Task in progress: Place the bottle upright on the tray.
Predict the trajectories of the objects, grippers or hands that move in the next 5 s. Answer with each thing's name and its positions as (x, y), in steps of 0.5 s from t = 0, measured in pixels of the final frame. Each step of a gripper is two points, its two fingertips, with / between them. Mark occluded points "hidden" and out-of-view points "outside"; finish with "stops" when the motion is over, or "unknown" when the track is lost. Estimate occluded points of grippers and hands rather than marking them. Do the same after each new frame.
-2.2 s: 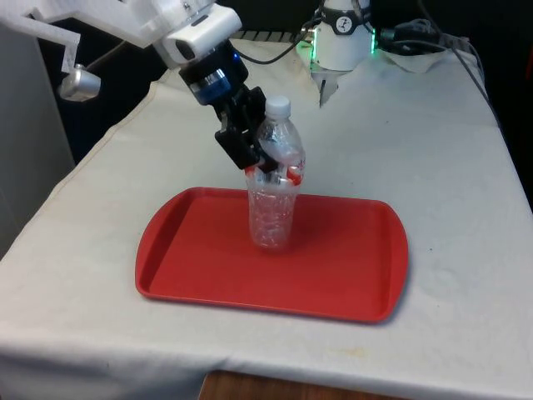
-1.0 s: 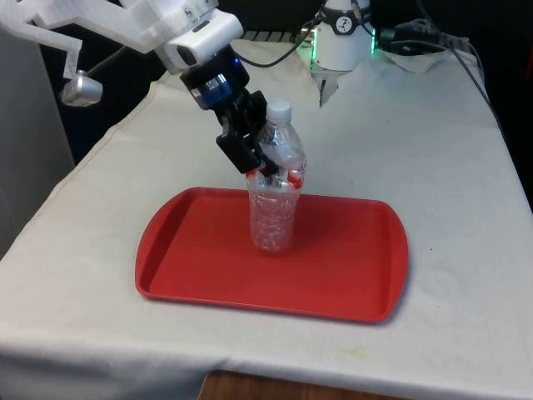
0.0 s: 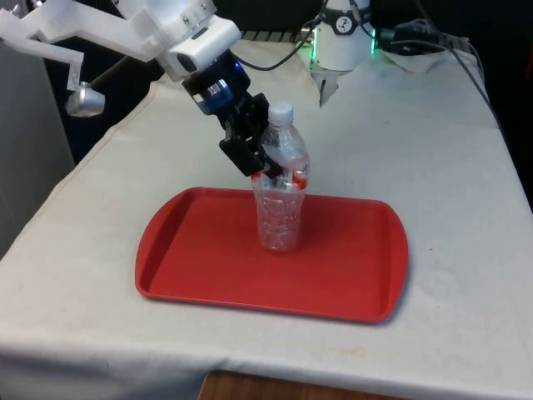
black robot gripper: (277, 173)/(286, 159) (277, 178)/(287, 164) (277, 176)/(288, 162) (278, 176)/(289, 162) (277, 180)/(290, 159) (273, 186)/(293, 153) (272, 187)/(293, 152) (263, 184)/(284, 150) (246, 180)/(267, 147) (227, 177)/(251, 144) (211, 169)/(237, 138)

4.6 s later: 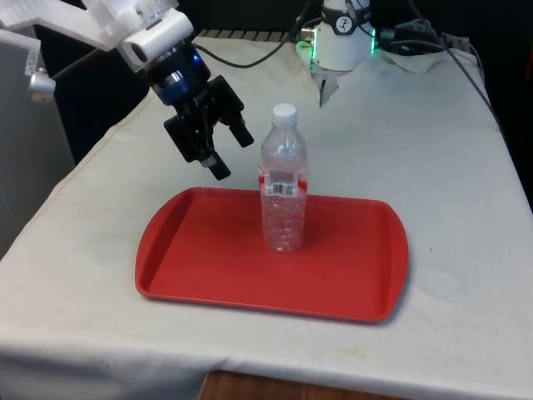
black robot gripper: (223, 176)/(247, 143) (208, 168)/(235, 137) (201, 143)/(232, 115) (194, 132)/(228, 106) (183, 127)/(219, 103) (173, 123)/(212, 101) (166, 120)/(206, 99) (159, 117)/(199, 97) (149, 105)/(191, 87) (142, 89)/(185, 73) (139, 76)/(183, 62)

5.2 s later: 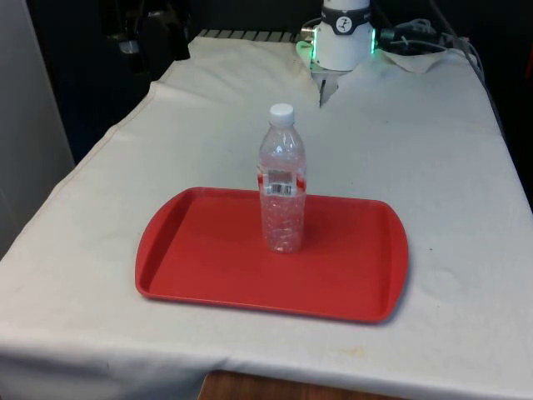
black robot gripper: (138, 72)/(182, 58) (135, 63)/(173, 51) (129, 61)/(162, 46) (125, 59)/(155, 43) (131, 57)/(158, 40) (139, 53)/(165, 35) (149, 46)/(175, 30) (161, 41)/(184, 24) (188, 33)/(208, 16) (225, 23)/(240, 8) (262, 12)/(272, 0)

